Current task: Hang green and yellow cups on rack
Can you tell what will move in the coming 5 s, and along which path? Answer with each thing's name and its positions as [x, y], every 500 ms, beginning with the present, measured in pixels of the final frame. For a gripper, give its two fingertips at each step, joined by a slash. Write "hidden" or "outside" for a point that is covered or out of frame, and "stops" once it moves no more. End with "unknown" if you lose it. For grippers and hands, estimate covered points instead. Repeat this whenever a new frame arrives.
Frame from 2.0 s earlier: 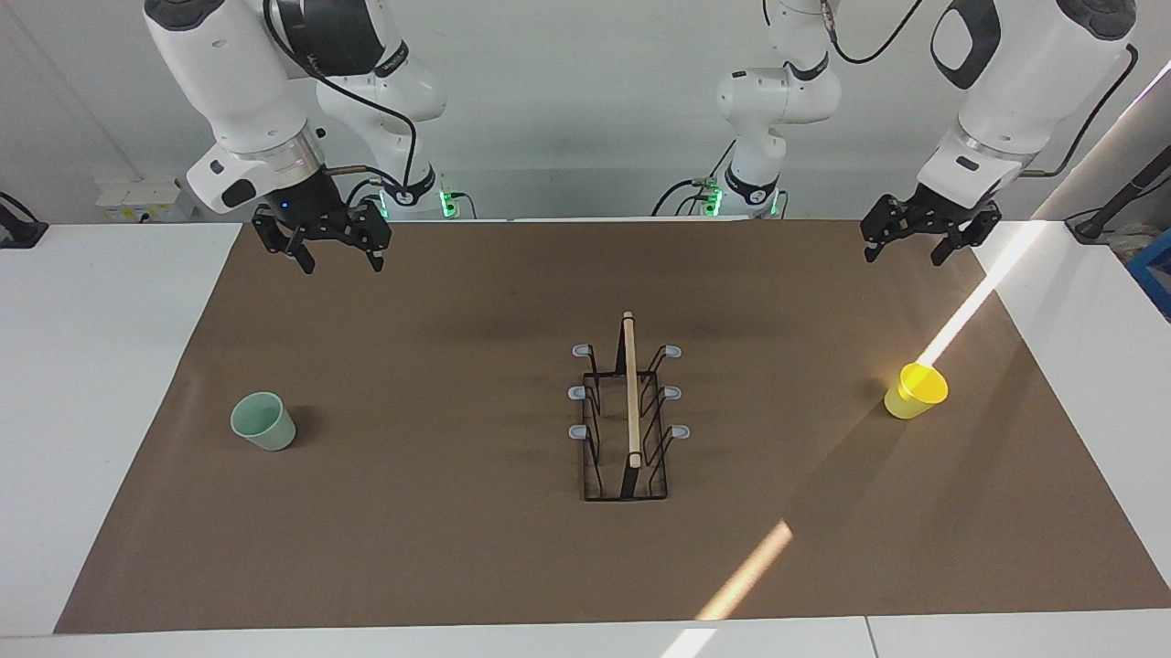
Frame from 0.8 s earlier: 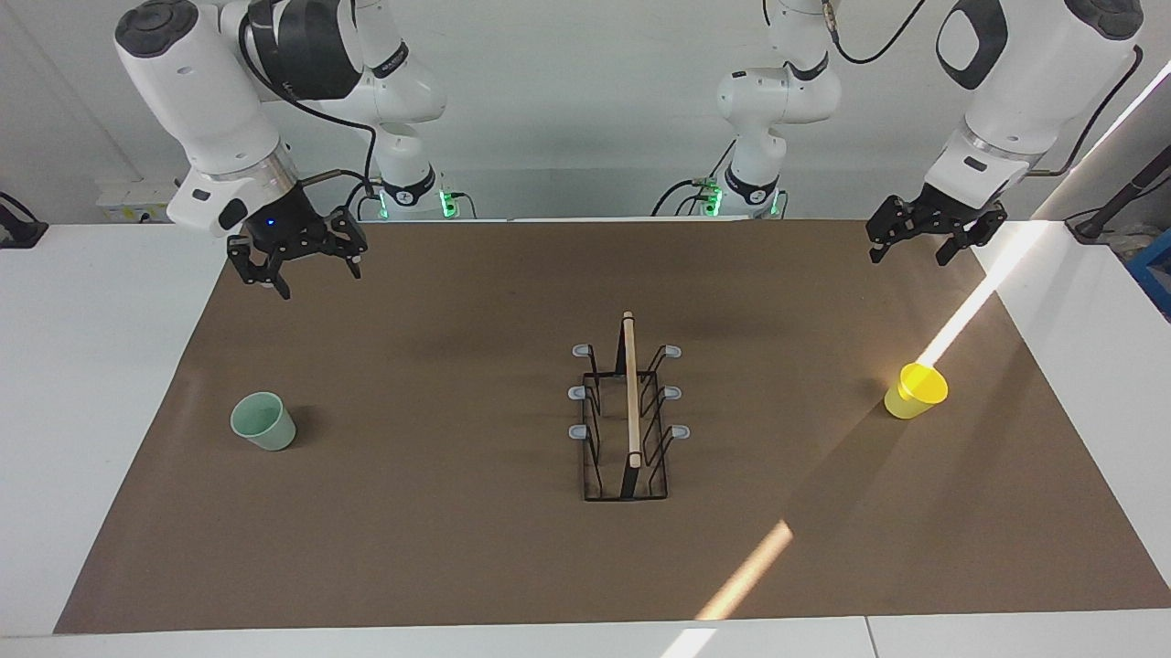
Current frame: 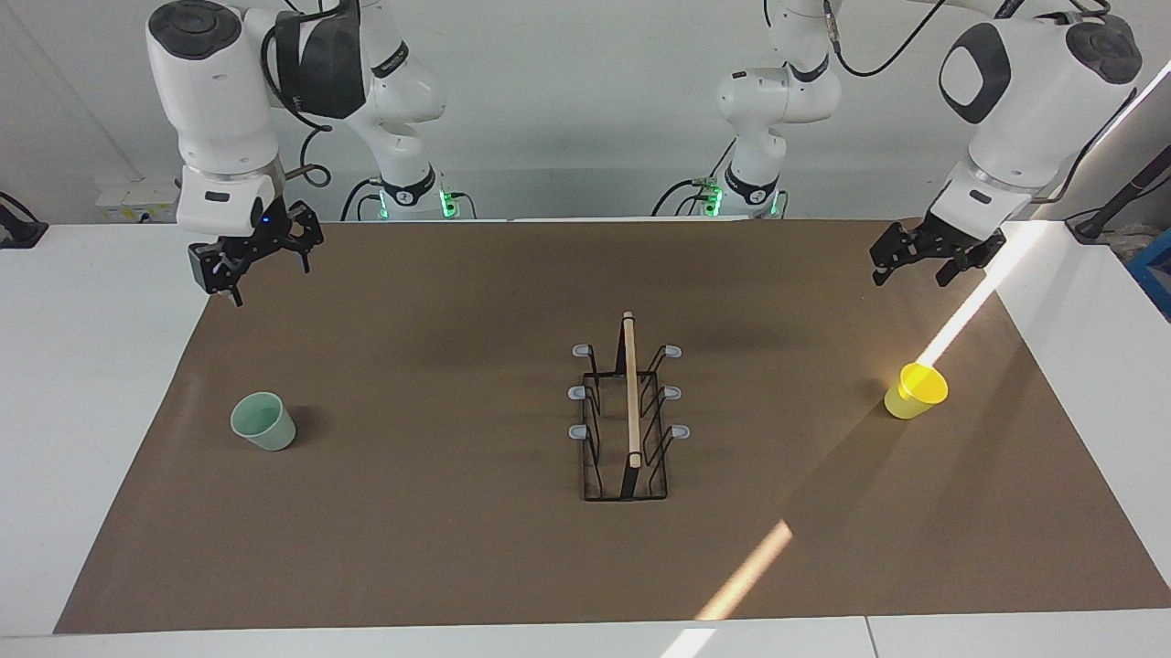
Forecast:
yellow cup: [915, 391] [915, 391] [915, 391] [915, 391] [915, 391] [915, 391] [915, 391] [915, 391] [912, 394] [904, 398] [882, 394]
robot's left gripper: [882, 286]/[940, 286] [917, 351]/[967, 343] [960, 414]/[991, 388] [962, 458]/[979, 420] [990, 457]/[974, 413] [987, 439]/[959, 394] [956, 420]/[924, 378] [940, 421]/[906, 380] [925, 429]/[893, 387] [904, 433]/[881, 403] [895, 427]/[880, 396]
robot's right gripper: [238, 301]/[299, 271] [229, 310]/[280, 274] [226, 317]/[252, 274] [293, 371]/[298, 325] [324, 401]/[327, 360] [335, 420]/[334, 380] [305, 437]/[298, 396] [278, 444]/[267, 404] [270, 447]/[257, 409] [264, 449]/[249, 414] [263, 448]/[252, 422]

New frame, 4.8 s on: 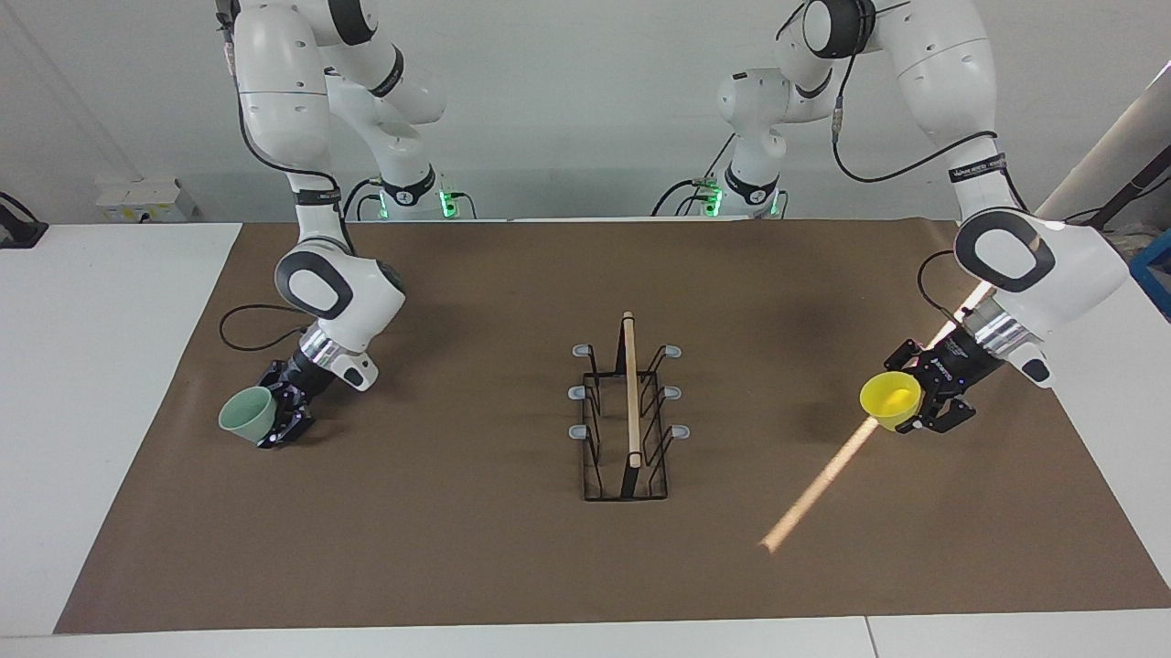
green cup: [252, 415] [256, 407] [274, 396] [344, 366] [402, 343] [452, 297] [456, 265] [460, 249] [500, 251] [533, 268] [558, 298]
yellow cup: [893, 398] [863, 385] [816, 374] [764, 373] [727, 363] [700, 357] [679, 358] [666, 360] stops
robot's left gripper: [901, 431]/[879, 400] [888, 419]/[884, 389] [812, 404]/[826, 374] [768, 402]/[789, 376] [718, 383]/[744, 362] [692, 380]/[721, 362] [675, 373]/[706, 355] [659, 364]/[700, 342] [681, 368]/[722, 344] [742, 379]/[790, 356] [827, 373]/[882, 359]
robot's right gripper: [263, 448]/[252, 422] [267, 445]/[258, 419] [278, 429]/[279, 401] [345, 396]/[356, 367] [404, 370]/[423, 341] [451, 324]/[471, 293] [461, 297]/[483, 261] [471, 266]/[494, 227] [476, 265]/[503, 226] [549, 293]/[572, 258] [571, 323]/[594, 291]

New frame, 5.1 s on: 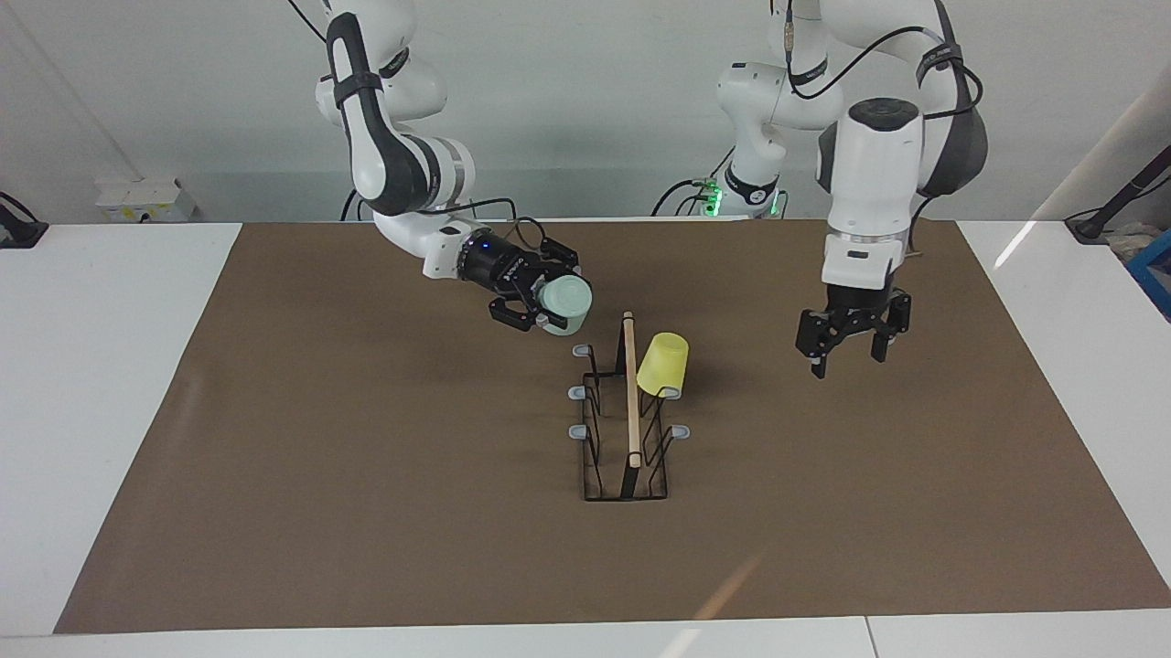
green cup: [564, 303] [576, 312] [586, 327] [587, 327] [593, 329] [586, 337] [589, 340] [596, 339] [592, 346] [590, 352] [583, 359]
robot's left gripper: [847, 365]/[904, 353] [928, 318]/[993, 319] [933, 292]/[1000, 298] [890, 269]/[954, 279] stops
robot's right gripper: [577, 325]/[600, 292] [583, 334]/[606, 303] [593, 345]/[613, 314] [594, 344]/[614, 313] [601, 346]/[623, 316] [589, 355]/[611, 325] [591, 362]/[614, 332] [601, 358]/[621, 326] [599, 367]/[618, 336] [596, 370]/[617, 336] [592, 368]/[622, 324]

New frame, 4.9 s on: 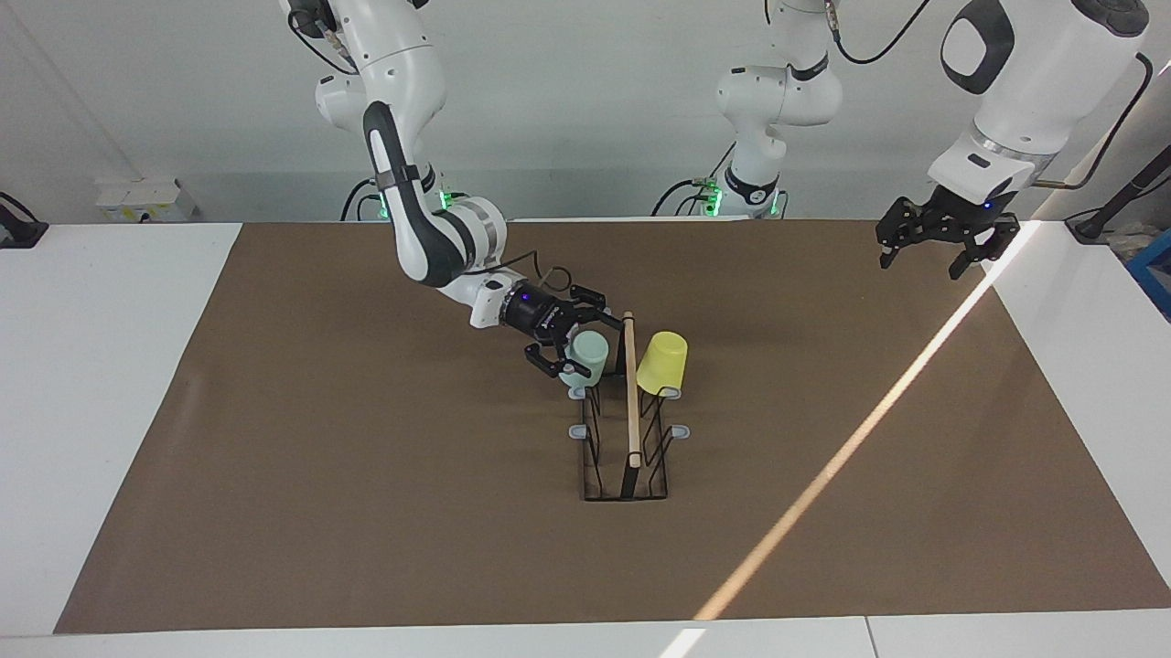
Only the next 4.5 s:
robot's right gripper: [593, 372]/[621, 328] [594, 326]/[626, 281] [535, 320]/[565, 274] [487, 293]/[507, 244] [401, 285]/[414, 234] [387, 281]/[425, 236] [371, 270]/[423, 239] [333, 272]/[389, 245] [308, 268]/[370, 256] [318, 265]/[380, 256]

